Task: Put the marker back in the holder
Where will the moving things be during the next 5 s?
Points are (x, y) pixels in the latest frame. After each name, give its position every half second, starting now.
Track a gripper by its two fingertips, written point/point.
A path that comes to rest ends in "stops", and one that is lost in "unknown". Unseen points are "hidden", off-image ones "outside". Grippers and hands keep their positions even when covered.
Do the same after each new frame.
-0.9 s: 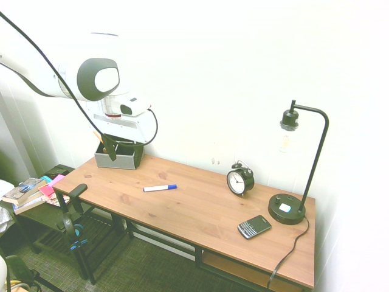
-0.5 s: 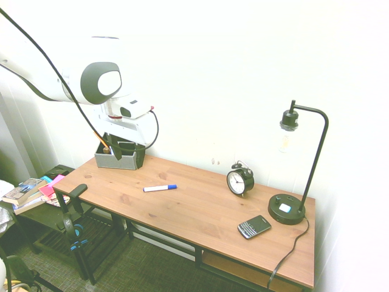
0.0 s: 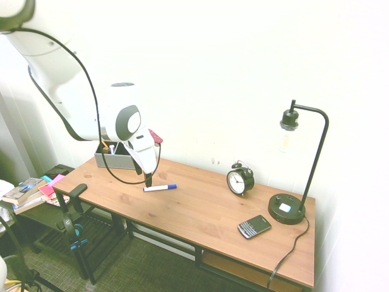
white marker with blue cap: (160, 188) (160, 188) (160, 188) (160, 188) (160, 186) (143, 166) (124, 149) (119, 147) (121, 154) stops
gripper: (149, 184)/(140, 172) (154, 189)/(148, 176) (153, 193)/(148, 180) (153, 192)/(149, 181) (154, 188)/(152, 184) (142, 172)/(141, 171) (116, 141)/(115, 140) (114, 144)/(114, 143) (117, 152)/(117, 150) (119, 154)/(116, 147) (122, 163)/(110, 154)

